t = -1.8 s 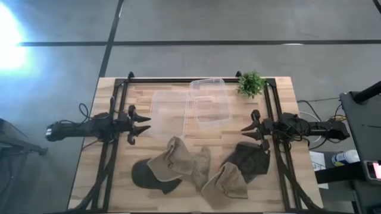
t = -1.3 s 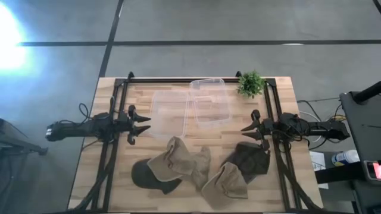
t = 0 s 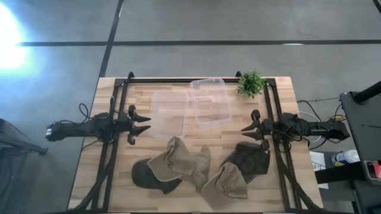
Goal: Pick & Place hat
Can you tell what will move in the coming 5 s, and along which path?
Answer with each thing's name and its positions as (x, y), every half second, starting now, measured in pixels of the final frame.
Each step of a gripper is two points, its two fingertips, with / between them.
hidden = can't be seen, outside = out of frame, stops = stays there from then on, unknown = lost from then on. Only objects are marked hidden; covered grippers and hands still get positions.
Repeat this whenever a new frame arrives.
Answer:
tan baseball cap: (225, 185) (225, 185) (225, 185) (225, 185) (225, 185) (225, 185) (225, 185) (225, 183) (226, 179) (218, 145) (211, 112)
robot's right gripper: (242, 134)/(241, 131) (241, 129)/(240, 127) (241, 121)/(240, 120) (242, 125)/(240, 125) (219, 157)/(218, 156) (220, 179)/(221, 175) (219, 179)/(216, 171) (215, 183)/(212, 178) (216, 171)/(216, 171) (235, 85)/(235, 85) (221, 89)/(221, 89)

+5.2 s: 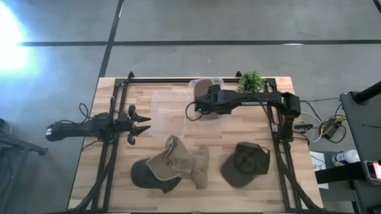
tan baseball cap: (171, 159) (171, 159) (171, 159) (171, 159) (171, 159) (171, 159) (171, 159) (174, 162) (177, 168) (174, 111) (181, 86)
robot's left gripper: (151, 120)/(151, 126) (151, 120)/(151, 126) (148, 116)/(145, 119) (141, 115)/(135, 116) (148, 148)/(148, 151) (151, 157)/(151, 161) (148, 157)/(147, 161) (157, 161)/(156, 165) (163, 161)/(163, 161) (153, 107)/(153, 107) (168, 95)/(168, 95)
robot's right gripper: (215, 97)/(216, 97) (213, 100)/(217, 98) (212, 98)/(218, 95) (211, 102)/(217, 98) (211, 104)/(217, 100) (212, 104)/(217, 100) (212, 104)/(217, 100) (212, 104)/(217, 100) (211, 108)/(216, 104) (211, 108)/(217, 104) (199, 105)/(205, 102)

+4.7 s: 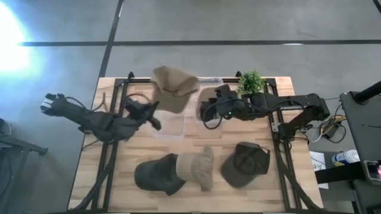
tan baseball cap: (173, 89) (187, 84) (189, 83) (197, 88) (205, 91) (211, 95) (211, 101) stops
robot's left gripper: (158, 100)/(158, 101) (171, 96)/(171, 97) (170, 93)/(171, 93) (180, 97)/(180, 98) (183, 97)/(188, 102) (170, 114)/(175, 120) (168, 122)/(172, 129) (159, 141)/(161, 147) (150, 161)/(151, 168) (145, 169)/(147, 175) (134, 172)/(138, 177)
robot's right gripper: (203, 102)/(209, 100) (199, 105)/(205, 102) (199, 107)/(204, 105) (200, 99)/(205, 97) (214, 95)/(214, 95) (221, 103)/(221, 103) (219, 112)/(222, 112) (208, 105)/(213, 102) (206, 140)/(208, 135) (208, 159)/(210, 155) (199, 169)/(201, 166)

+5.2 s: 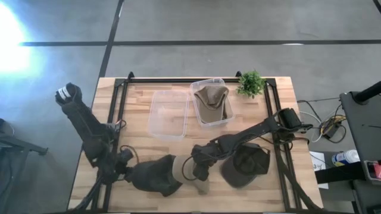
light khaki baseball cap: (192, 171) (194, 170) (196, 169) (196, 167) (195, 166) (201, 152) (192, 149) (188, 150) (185, 152) stops
dark green-black baseball cap: (157, 176) (160, 176) (166, 177) (167, 177) (167, 175) (170, 149) (166, 102) (168, 109) (170, 117) stops
robot's left gripper: (131, 174)/(136, 178) (133, 173)/(138, 175) (150, 171)/(153, 171) (155, 174)/(158, 175) (159, 173)/(159, 173) (153, 153)/(153, 153) (152, 111)/(152, 111) (156, 112)/(157, 112) (164, 118)/(167, 121) (160, 108)/(165, 111) (160, 108)/(164, 111)
robot's right gripper: (198, 170)/(199, 166) (197, 170)/(199, 166) (196, 168)/(198, 165) (193, 165)/(195, 161) (193, 165)/(195, 161) (202, 151)/(204, 147) (215, 147)/(217, 144) (228, 141)/(231, 139) (233, 160)/(233, 155) (231, 163)/(228, 155) (233, 165)/(231, 160)

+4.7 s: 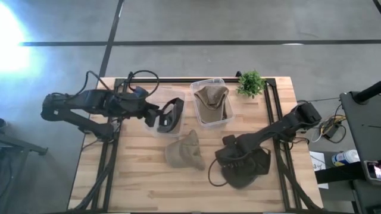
black baseball cap: (246, 165) (249, 170) (251, 174) (217, 150) (204, 143) (191, 135) (188, 129) (196, 131) (196, 133) (196, 134) (198, 137)
robot's left gripper: (159, 106)/(163, 110) (161, 109)/(165, 112) (161, 109)/(165, 112) (162, 108)/(167, 111) (171, 111)/(174, 115) (176, 118)/(180, 124) (173, 116)/(173, 116) (162, 102)/(162, 102) (174, 110)/(177, 114) (179, 115)/(181, 120) (179, 113)/(181, 119)
robot's right gripper: (232, 163)/(229, 156) (234, 164)/(233, 162) (236, 166)/(236, 165) (221, 134)/(221, 134) (200, 120)/(200, 119) (192, 120)/(192, 120) (191, 116)/(192, 115) (200, 110)/(204, 103) (205, 120)/(208, 114) stops

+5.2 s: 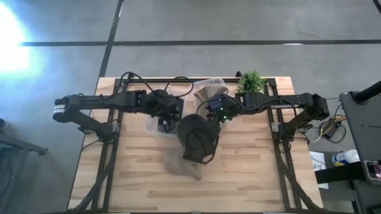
light khaki baseball cap: (183, 160) (183, 160) (183, 161) (183, 160) (177, 151) (175, 148) (175, 148) (175, 149) (177, 152) (180, 155) (180, 155)
dark green-black baseball cap: (170, 116) (170, 116) (170, 116) (167, 115) (166, 113) (165, 112) (165, 112) (161, 116) (164, 119) (172, 120) (172, 120)
black baseball cap: (199, 138) (199, 139) (199, 141) (197, 140) (188, 124) (168, 101) (157, 77) (155, 96) (161, 117) (168, 121) (168, 121)
robot's left gripper: (179, 112)/(181, 118) (181, 120)/(182, 125) (182, 124)/(183, 129) (182, 126)/(182, 127) (175, 109)/(175, 110) (146, 85)/(147, 85) (136, 68)/(136, 68) (145, 87)/(145, 87) (155, 114)/(155, 114) (158, 106)/(161, 109) (161, 140)/(163, 147)
robot's right gripper: (204, 124)/(207, 117) (205, 129)/(208, 123) (202, 127)/(204, 123) (200, 125)/(202, 122) (204, 116)/(205, 113) (214, 104)/(216, 101) (210, 107)/(212, 104) (210, 108)/(212, 105) (208, 115)/(210, 112) (207, 134)/(208, 129) (203, 155)/(204, 150)

